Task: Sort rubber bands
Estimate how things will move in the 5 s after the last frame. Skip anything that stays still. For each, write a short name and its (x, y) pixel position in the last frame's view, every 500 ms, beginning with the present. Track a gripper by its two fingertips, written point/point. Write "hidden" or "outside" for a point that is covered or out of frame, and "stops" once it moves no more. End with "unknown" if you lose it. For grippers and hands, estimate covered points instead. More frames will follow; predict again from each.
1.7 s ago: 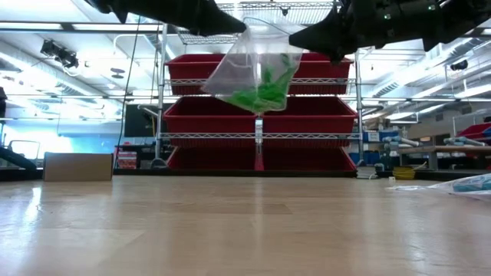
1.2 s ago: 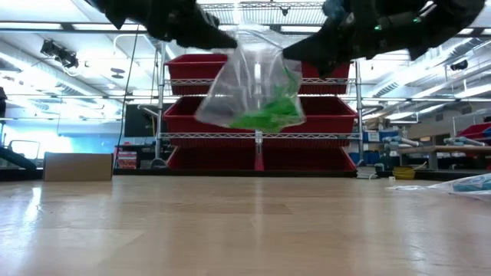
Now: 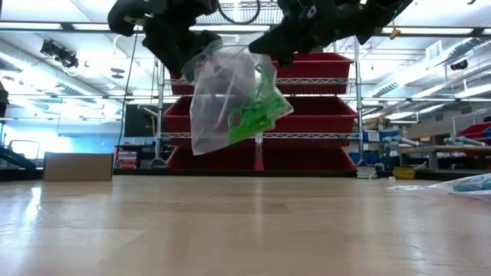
clear zip bag of green rubber bands: (234, 95) (229, 95) (230, 77) (229, 72) (228, 72) (228, 71) (227, 70) (224, 70) (224, 73) (227, 75) (228, 81)
robot's left gripper: (189, 80)/(178, 77) (205, 38)/(196, 36) (185, 55)/(182, 52) (186, 59)/(184, 54) (173, 52)/(170, 46) (190, 49)/(187, 38) (199, 48)/(197, 39) (198, 35)/(196, 30) (194, 39)/(194, 39) (193, 38)/(191, 34) (201, 44)/(190, 26)
robot's right gripper: (250, 49)/(250, 49) (251, 54)/(251, 54) (254, 36)/(254, 36) (252, 28)/(252, 28) (253, 31)/(253, 31) (252, 29)/(252, 29) (252, 29)/(252, 29) (252, 29)/(252, 29) (252, 33)/(252, 33) (253, 36)/(253, 36) (255, 41)/(255, 41)

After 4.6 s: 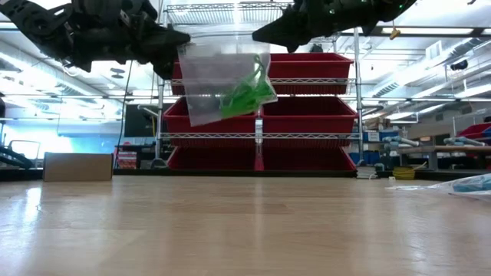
clear zip bag of green rubber bands: (227, 76) (228, 82) (224, 90) (222, 95) (223, 96) (223, 96) (221, 97) (222, 96) (222, 96) (212, 105) (216, 101)
robot's left gripper: (195, 43)/(190, 36) (204, 40)/(194, 22) (237, 54)/(232, 42) (239, 64)/(236, 58) (241, 59)/(239, 55) (238, 60)/(238, 60) (236, 61)/(236, 61) (238, 60)/(238, 60) (238, 59)/(238, 59) (228, 71)/(228, 70) (234, 65)/(234, 65)
robot's right gripper: (253, 37)/(253, 37) (256, 42)/(256, 42) (245, 52)/(245, 52) (243, 54)/(243, 54) (243, 54)/(243, 54) (242, 53)/(242, 53) (241, 49)/(241, 50) (242, 50)/(241, 50) (243, 53)/(243, 53) (245, 58)/(245, 58) (244, 51)/(243, 53)

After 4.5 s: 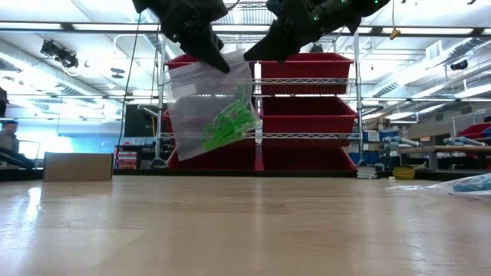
clear zip bag of green rubber bands: (212, 105) (216, 101) (220, 97) (222, 96) (222, 96) (222, 98) (222, 98) (223, 98) stops
robot's left gripper: (228, 71)/(228, 70) (234, 65)/(234, 65) (236, 62)/(236, 62) (237, 58)/(237, 58) (233, 60)/(232, 58) (227, 64)/(226, 63) (221, 70)/(221, 70) (211, 79)/(211, 79) (201, 87)/(199, 85) (190, 85)/(190, 85) (184, 92)/(181, 89)

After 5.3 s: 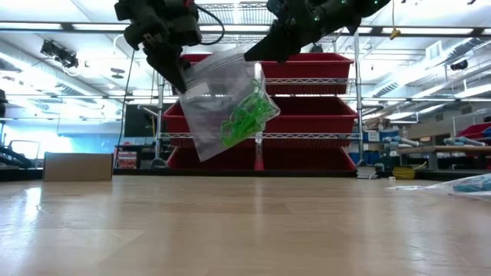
clear zip bag of green rubber bands: (226, 102) (228, 105) (230, 110) (291, 110) (356, 118) (417, 150) (411, 163) (406, 168) (405, 173) stops
robot's left gripper: (184, 92)/(184, 91) (183, 90)/(180, 87) (173, 101)/(170, 98) (169, 78)/(166, 75) (170, 90)/(168, 86) (183, 71)/(181, 67) (185, 70)/(183, 66) (185, 69)/(183, 65) (176, 24)/(173, 21) (153, 28)/(150, 24) (147, 63)/(144, 60)
robot's right gripper: (245, 58)/(245, 58) (245, 59)/(245, 59) (249, 66)/(249, 66) (292, 59)/(292, 59) (378, 57)/(378, 57) (439, 115)/(439, 115) (419, 132)/(419, 132) (393, 118)/(398, 124) outside outside/(377, 2) (382, 31)/(378, 40)

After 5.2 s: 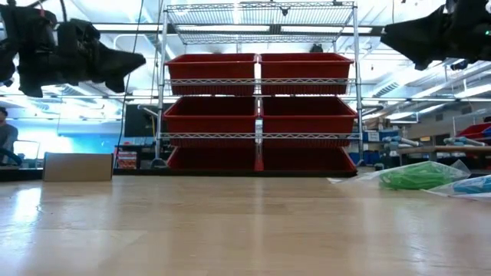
robot's left gripper: (146, 61)/(143, 58) (142, 53)/(139, 50) (132, 49)/(127, 44) (128, 45)/(122, 39) (129, 41)/(122, 35) (132, 41)/(127, 35) (141, 46)/(137, 40) stops

